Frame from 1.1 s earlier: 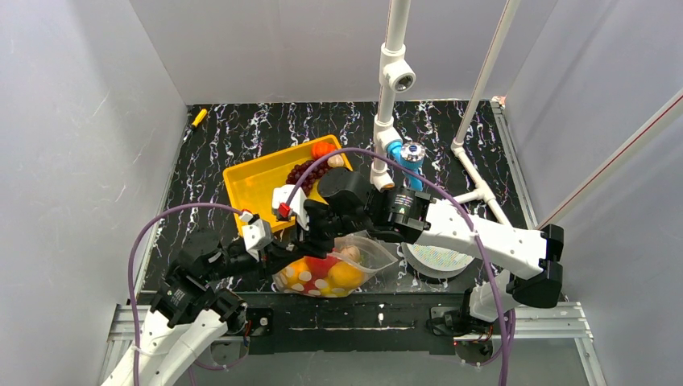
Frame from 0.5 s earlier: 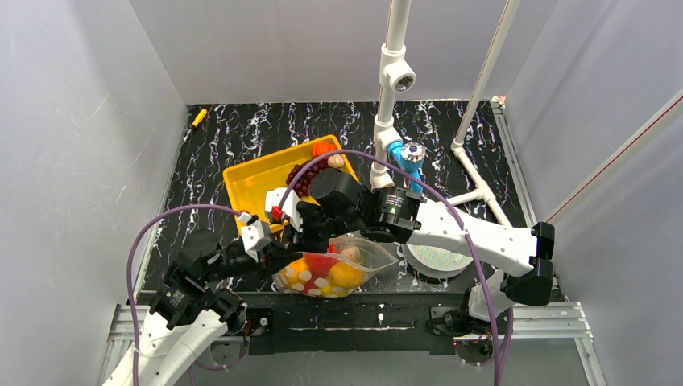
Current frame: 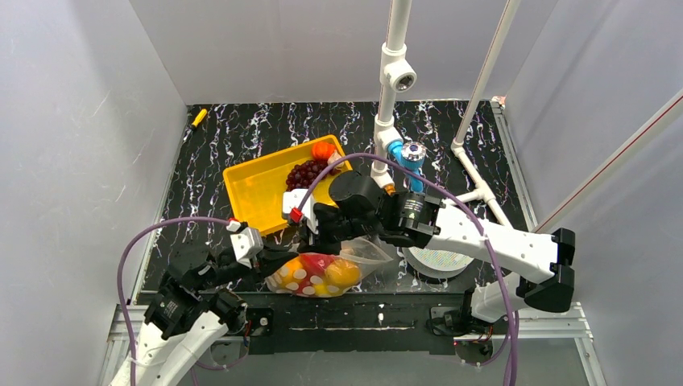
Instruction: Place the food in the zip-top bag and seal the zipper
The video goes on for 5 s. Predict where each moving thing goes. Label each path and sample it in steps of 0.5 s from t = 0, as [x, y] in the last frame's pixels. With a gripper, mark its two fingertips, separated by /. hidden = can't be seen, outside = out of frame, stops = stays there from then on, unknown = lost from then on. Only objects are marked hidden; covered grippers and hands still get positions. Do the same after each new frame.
clear zip-top bag of toy food: [324, 269] [324, 269] [323, 270] [322, 268] [320, 268] [317, 267] [293, 258] [276, 255] [261, 250] [256, 251] [275, 256]
robot's left gripper: [297, 251]/[297, 251] [307, 246]/[310, 260] [305, 253]/[306, 258] [305, 254]/[306, 262] [298, 249]/[298, 249] [292, 247]/[292, 247] [261, 233]/[261, 233] [235, 229]/[235, 229] [235, 231]/[235, 231] [269, 223]/[269, 223] [308, 222]/[308, 222]
robot's right gripper: [298, 248]/[298, 244] [292, 248]/[292, 245] [290, 250]/[290, 246] [293, 250]/[293, 246] [293, 248]/[293, 245] [314, 250]/[314, 246] [324, 245]/[325, 241] [332, 243]/[333, 239] [333, 250]/[335, 235] [320, 251]/[326, 224] [313, 248]/[322, 217]

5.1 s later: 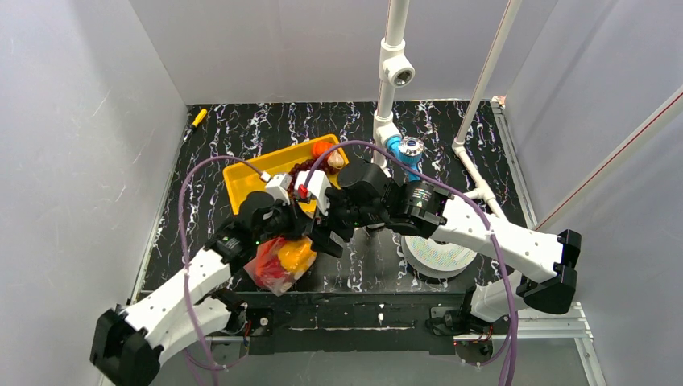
clear zip-top bag of toy food: [280, 257] [296, 255] [311, 257] stops
white pipe stand with blue and orange taps: [387, 116] [387, 116] [387, 116] [387, 116] [393, 118] [431, 119] [474, 114] [467, 115] [457, 118] stops
white round spool: [440, 242] [440, 242] [440, 242] [440, 242] [440, 242] [444, 243] [456, 247] stops
robot's left gripper: [318, 222]/[318, 222] [336, 215]/[339, 214] [312, 211]/[330, 215] [251, 213]/[274, 222] [201, 222]/[228, 232] [177, 223]/[206, 235] [177, 224]/[207, 235] [179, 224]/[209, 235] stops
robot's right gripper: [311, 247]/[320, 215] [306, 247]/[315, 214] [308, 248]/[316, 213] [307, 237]/[318, 199] [324, 206]/[341, 166] [389, 173]/[422, 145] [374, 181]/[406, 153] [349, 187]/[377, 157] [312, 181]/[339, 151] [318, 177]/[345, 146] [351, 163]/[378, 132]

